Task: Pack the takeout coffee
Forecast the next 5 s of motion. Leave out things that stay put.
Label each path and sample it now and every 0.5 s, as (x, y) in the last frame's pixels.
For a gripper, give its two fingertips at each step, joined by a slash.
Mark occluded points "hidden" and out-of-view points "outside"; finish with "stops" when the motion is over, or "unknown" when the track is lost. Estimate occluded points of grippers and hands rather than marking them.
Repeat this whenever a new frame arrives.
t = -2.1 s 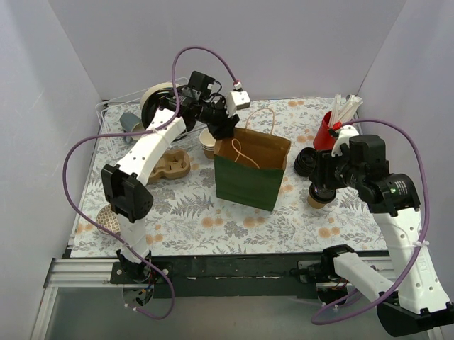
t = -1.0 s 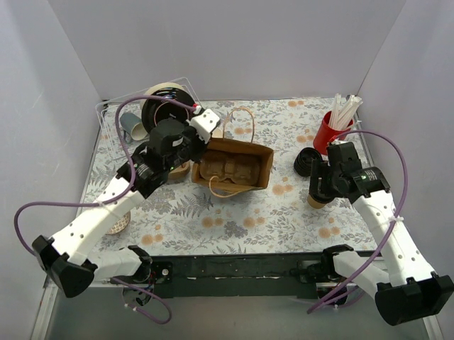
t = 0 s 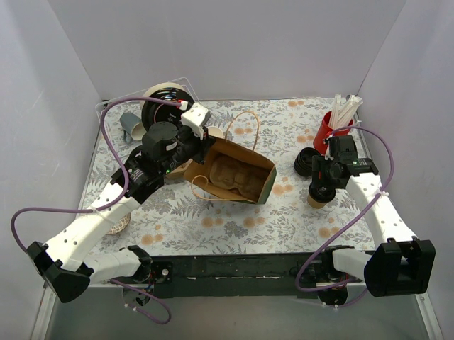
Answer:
green paper bag: (231, 171) (230, 171) (231, 169) (232, 170) (229, 174) (228, 177) (228, 177) (227, 176) (226, 176) (225, 178) (223, 173)
brown coffee cup with black lid: (321, 195) (321, 195) (321, 195) (321, 195) (321, 195) (321, 195) (321, 195) (321, 195) (321, 195) (320, 194) (308, 149)
brown pulp cup carrier: (236, 177) (235, 177) (235, 179) (237, 181) (234, 181) (233, 185) (232, 185) (231, 185) (231, 184) (230, 187) (227, 184)
robot's left gripper: (214, 138)/(215, 139) (212, 139)/(214, 139) (210, 139)/(211, 140) (213, 139)/(214, 140) (210, 141)/(211, 141) (209, 145)/(211, 145) (209, 145)/(210, 145) (207, 144)/(208, 145) (207, 144)/(208, 144) (205, 146)/(206, 147) (200, 147)/(201, 148)
robot's right gripper: (315, 185)/(334, 186) (313, 185)/(333, 185) (315, 184)/(337, 186) (314, 183)/(335, 182) (316, 186)/(335, 178) (312, 189)/(329, 178) (313, 189)/(331, 180) (313, 190)/(331, 182) (313, 190)/(330, 183) (313, 188)/(329, 182) (313, 145)/(332, 136)

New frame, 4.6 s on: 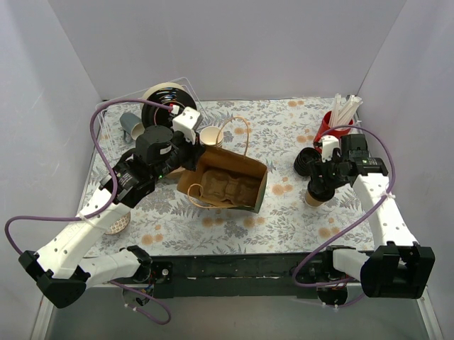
green paper bag: (224, 178) (222, 171) (220, 170) (218, 171) (217, 178) (221, 181) (218, 182) (216, 182) (218, 183) (223, 183) (223, 183)
brown coffee cup with black lid: (319, 193) (304, 133) (268, 142) (239, 157) (226, 172) (219, 178) hidden hidden hidden (211, 181) (212, 180)
brown pulp cup carrier: (229, 188) (226, 182) (225, 179) (224, 178) (223, 178) (226, 178) hidden hidden hidden hidden hidden
robot's left gripper: (204, 147)/(205, 148) (198, 144)/(200, 144) (196, 144)/(197, 144) (197, 142)/(199, 143) (196, 146)/(197, 147) (194, 151)/(195, 151) (193, 157)/(194, 158) (192, 156)/(193, 156) (194, 157)/(196, 157) (199, 160)/(200, 161) (201, 161)/(202, 161)
robot's right gripper: (312, 188)/(329, 181) (300, 132)/(319, 120) (271, 146)/(284, 125) (240, 161)/(246, 137) (235, 188)/(237, 164) (240, 193)/(240, 170) (229, 191)/(227, 170) (217, 183)/(217, 161) (237, 193)/(236, 172) (240, 191)/(239, 171) (235, 185)/(233, 165)

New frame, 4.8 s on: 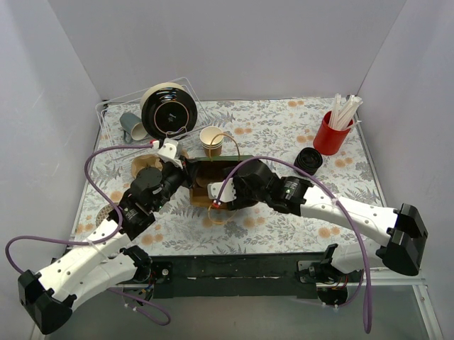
green paper bag: (222, 182) (225, 184) (228, 186) (228, 182) (228, 180) (232, 183) (234, 182) (234, 181) (236, 178) stops
brown coffee cup with black lid: (211, 180) (214, 181) (216, 183) (216, 180) (216, 179) (218, 180) (220, 179) (220, 177) (221, 176) hidden hidden
robot's left gripper: (200, 160)/(201, 161) (203, 160)/(204, 160) (202, 161)/(203, 161) (203, 154)/(205, 155) (203, 154)/(204, 155) (206, 156)/(207, 157) (209, 158)/(210, 158) (210, 159)/(211, 160) (212, 161)/(213, 162) (216, 166)/(217, 167) (219, 164)/(220, 165)
robot's right gripper: (237, 188)/(235, 168) (233, 183)/(229, 164) (244, 190)/(242, 171) (245, 183)/(244, 164) (245, 185)/(244, 166) (247, 187)/(247, 168) (251, 185)/(253, 166) (250, 182)/(251, 164) (250, 179)/(250, 161) (247, 175)/(247, 156) (246, 175)/(246, 156)

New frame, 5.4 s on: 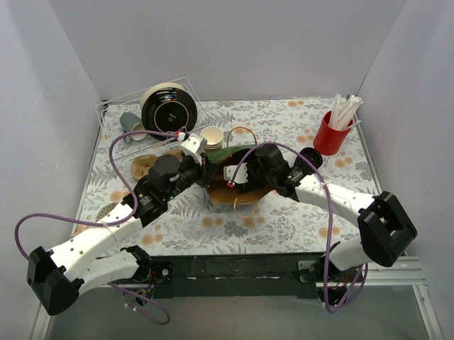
green paper bag: (240, 175) (239, 174) (238, 172) (239, 171) (240, 171) (243, 173) (246, 172) (248, 172) (249, 172) (250, 172) (251, 176)
robot's left gripper: (220, 164)/(221, 164) (219, 164)/(220, 164) (218, 164)/(220, 164) (217, 163)/(219, 164) (218, 161)/(219, 161) (221, 160)/(222, 161) (222, 159)/(223, 159) (223, 159)/(224, 160) (223, 159)/(224, 160) (225, 157)/(226, 158) (226, 156)/(227, 157)
robot's right gripper: (246, 175)/(246, 157) (245, 173)/(245, 155) (244, 171)/(243, 154) (243, 170)/(243, 152) (245, 171)/(246, 153) (253, 178)/(253, 156) (257, 183)/(257, 159) (257, 181)/(257, 156) (257, 182)/(257, 157) (259, 181)/(261, 155) (259, 178)/(265, 152)

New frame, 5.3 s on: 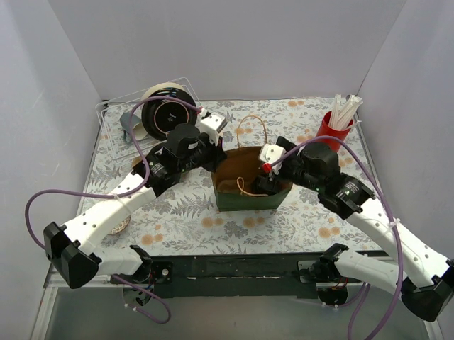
brown coffee cup with black lid: (264, 187) (259, 179) stops
robot's left gripper: (226, 155)/(227, 156) (221, 142)/(238, 151) (210, 127)/(238, 133) (181, 135)/(209, 138) (179, 151)/(206, 152) (177, 150)/(205, 150) (181, 147)/(208, 148) stops
robot's right gripper: (258, 174)/(269, 148) (253, 125)/(273, 110) (293, 70)/(313, 69) (347, 101)/(359, 103) (353, 126)/(364, 128) (351, 122)/(360, 125) (351, 124)/(359, 126) (354, 121)/(361, 124) (356, 123)/(360, 124) (358, 120)/(358, 121) (362, 116)/(362, 116)

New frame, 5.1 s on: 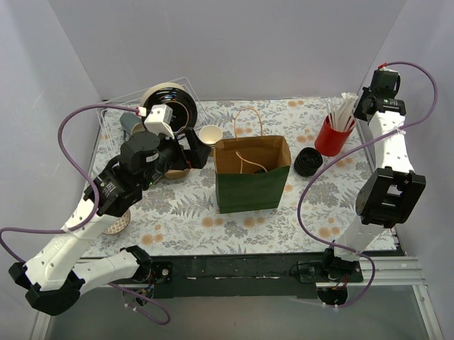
white wrapped straw: (345, 120) (346, 119) (347, 119) (349, 117) (357, 111) (339, 106) (301, 123) (268, 141) (253, 158) (254, 172) (251, 174)
robot's left gripper: (183, 146)/(210, 147) (181, 146)/(209, 147) (182, 146)/(209, 147) (182, 147)/(209, 147) (179, 147)/(206, 148) (175, 140)/(204, 142) (170, 138)/(198, 141) (172, 139)/(200, 140) (168, 138)/(196, 139) (167, 135)/(196, 137) (176, 125)/(202, 127)
robot's right gripper: (363, 116)/(363, 116) (363, 113)/(363, 113) (364, 109)/(364, 109) (367, 105)/(367, 105) (386, 90)/(386, 90) (377, 81)/(377, 81) (328, 112)/(328, 112) (280, 130)/(280, 130) (264, 132)/(264, 132) (267, 126)/(285, 128) (290, 134)/(309, 132)

